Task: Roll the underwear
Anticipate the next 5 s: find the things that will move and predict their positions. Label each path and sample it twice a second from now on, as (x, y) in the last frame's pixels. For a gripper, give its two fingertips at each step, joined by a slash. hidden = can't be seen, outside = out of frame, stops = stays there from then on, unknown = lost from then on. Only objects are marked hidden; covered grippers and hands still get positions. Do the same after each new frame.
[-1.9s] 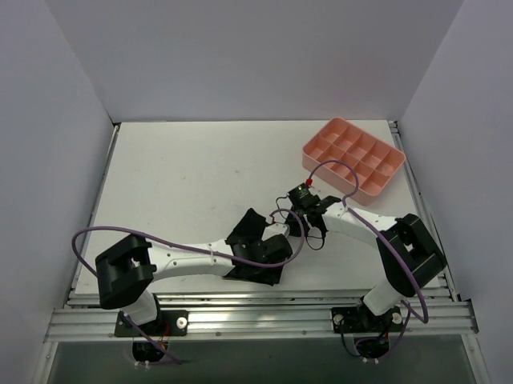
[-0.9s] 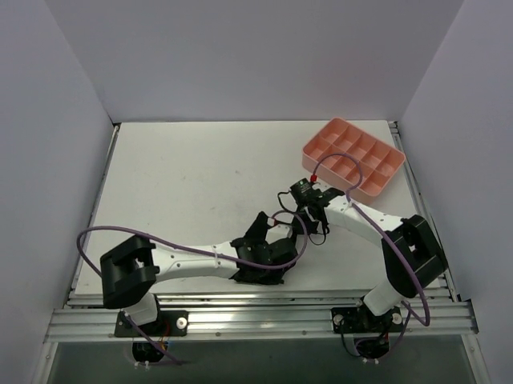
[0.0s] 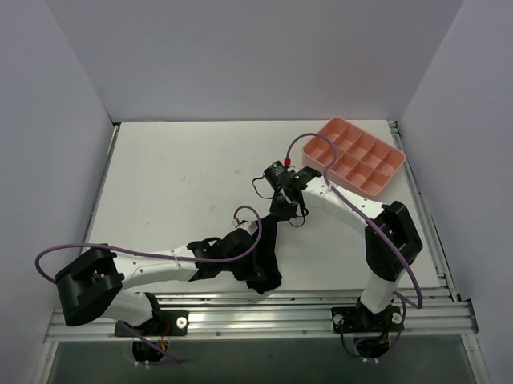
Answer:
black underwear: (261, 254) (256, 254) (254, 254) (253, 254) stops
robot's left gripper: (265, 278)/(266, 278) (240, 255)/(250, 252) (218, 241)/(229, 236) (227, 234)/(232, 231) (231, 229)/(231, 229) (232, 227)/(232, 227) (228, 229)/(232, 227) (216, 223)/(226, 217) (221, 219)/(227, 215) (231, 219)/(234, 217) (235, 227)/(237, 225)
robot's right gripper: (277, 219)/(277, 219) (267, 221)/(267, 221) (266, 218)/(266, 218) (262, 219)/(262, 219) (246, 223)/(246, 223) (237, 230)/(237, 230) (233, 228)/(234, 228) (229, 227)/(233, 228) (235, 220)/(237, 221) (249, 238)/(252, 238) (241, 256)/(247, 255)

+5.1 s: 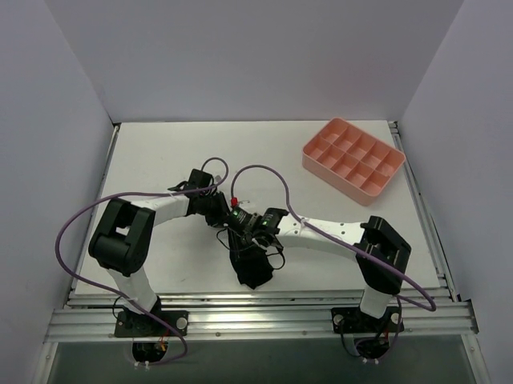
black underwear: (249, 253) (249, 253) (249, 253) (246, 251) (245, 251) (246, 249) (247, 246) (245, 246) (240, 246) (242, 245) (253, 240)
robot's left gripper: (235, 226)/(238, 225) (236, 225)/(238, 224) (236, 226)/(238, 224) (236, 225)/(239, 224) (236, 225)/(238, 224) (235, 220)/(238, 219) (234, 219)/(236, 218) (218, 226)/(225, 223) (212, 221)/(222, 218) (206, 240)/(214, 237) (206, 234)/(215, 229)
robot's right gripper: (240, 259)/(246, 257) (244, 265)/(249, 264) (243, 266)/(247, 265) (239, 259)/(239, 259) (232, 268)/(232, 268) (240, 265)/(242, 264) (265, 262)/(266, 262) (274, 254)/(276, 254) (252, 254)/(254, 254) (268, 258)/(269, 258) (277, 220)/(280, 220)

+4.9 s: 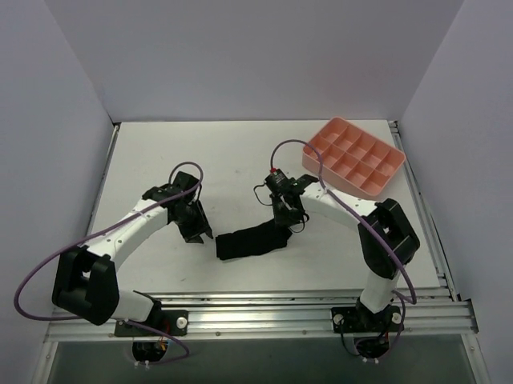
robot's left gripper: (203, 243)/(212, 238) (222, 238)/(229, 235) (220, 246)/(228, 242) (210, 240)/(221, 235) (207, 241)/(219, 236) (214, 248)/(225, 243) (225, 240)/(225, 240) (226, 240)/(226, 240) (214, 234)/(226, 227) (219, 243)/(229, 238) (226, 258)/(236, 253)
robot's right gripper: (280, 227)/(284, 227) (275, 230)/(278, 230) (278, 231)/(281, 230) (270, 238)/(273, 238) (276, 242)/(279, 242) (274, 227)/(278, 226) (246, 240)/(256, 236) (230, 251)/(243, 244) (239, 247)/(246, 245) (272, 247)/(277, 247) (282, 228)/(287, 228)

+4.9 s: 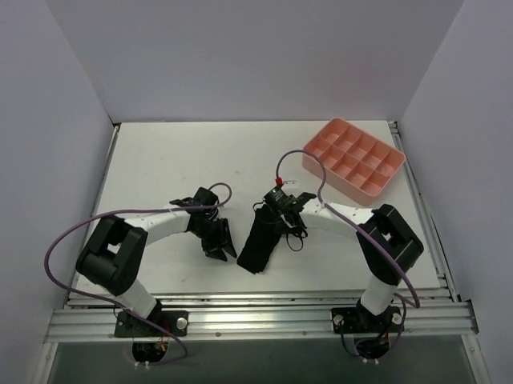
black underwear: (261, 240) (262, 239) (263, 238) (262, 238) (262, 238) (261, 237) (260, 237) (258, 237) (256, 235) stops
robot's left gripper: (227, 259)/(236, 255) (227, 249)/(238, 244) (229, 257)/(240, 252) (235, 256)/(245, 251) (242, 254)/(242, 254) (242, 252)/(243, 252) (240, 255)/(240, 255) (238, 254)/(238, 254) (230, 255)/(236, 249) (214, 249)/(223, 240) (224, 245)/(233, 237)
robot's right gripper: (283, 231)/(288, 231) (263, 239)/(268, 239) (257, 262)/(260, 262) (254, 262)/(257, 261) (252, 260)/(260, 258) (246, 268)/(258, 260) (241, 266)/(252, 256) (245, 268)/(251, 261) (245, 265)/(246, 264) (245, 259)/(245, 259) (242, 252)/(242, 252)

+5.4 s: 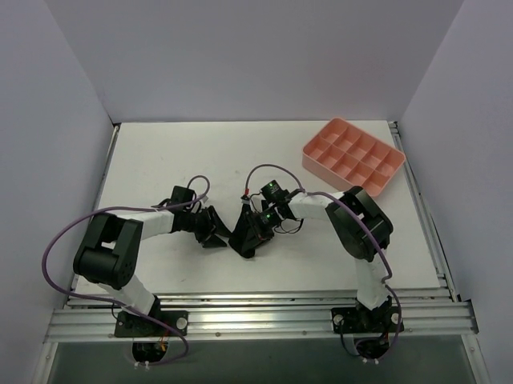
black underwear: (252, 232) (252, 231) (252, 231) (247, 236) (244, 240) (244, 240) (246, 241) (246, 239) (246, 236) (248, 230) (248, 229)
robot's left gripper: (226, 245)/(234, 236) (226, 240)/(234, 233) (225, 228)/(234, 223) (221, 245)/(231, 239) (218, 244)/(228, 238) (221, 243)/(230, 238) (223, 237)/(231, 235) (225, 248)/(235, 245) (226, 245)/(234, 242) (233, 238)/(237, 236) (233, 238)/(237, 235)

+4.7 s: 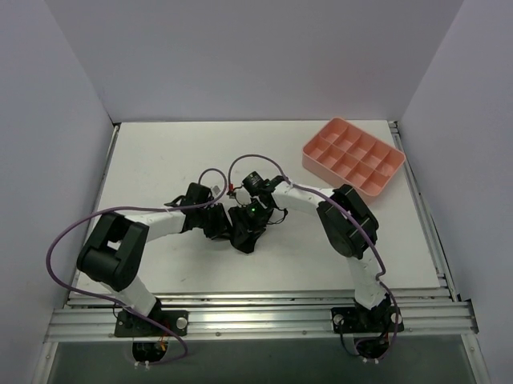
black underwear: (248, 229) (248, 229) (246, 229) (248, 227) (248, 225) (250, 223) (250, 226) (244, 235) (242, 237) stops
robot's left gripper: (233, 238)/(237, 236) (228, 238)/(234, 234) (220, 239)/(230, 232) (216, 240)/(227, 231) (228, 237)/(236, 228) (234, 231)/(236, 228) (228, 236)/(231, 233) (223, 246)/(226, 243) (221, 249)/(225, 246) stops
robot's right gripper: (237, 246)/(243, 244) (240, 244)/(240, 244) (237, 242)/(238, 242) (239, 239)/(239, 239) (237, 237)/(238, 237) (237, 233)/(240, 235) (244, 228)/(252, 226) (231, 243)/(239, 237) (223, 255)/(229, 248) (224, 257)/(231, 249) (226, 259)/(231, 252)

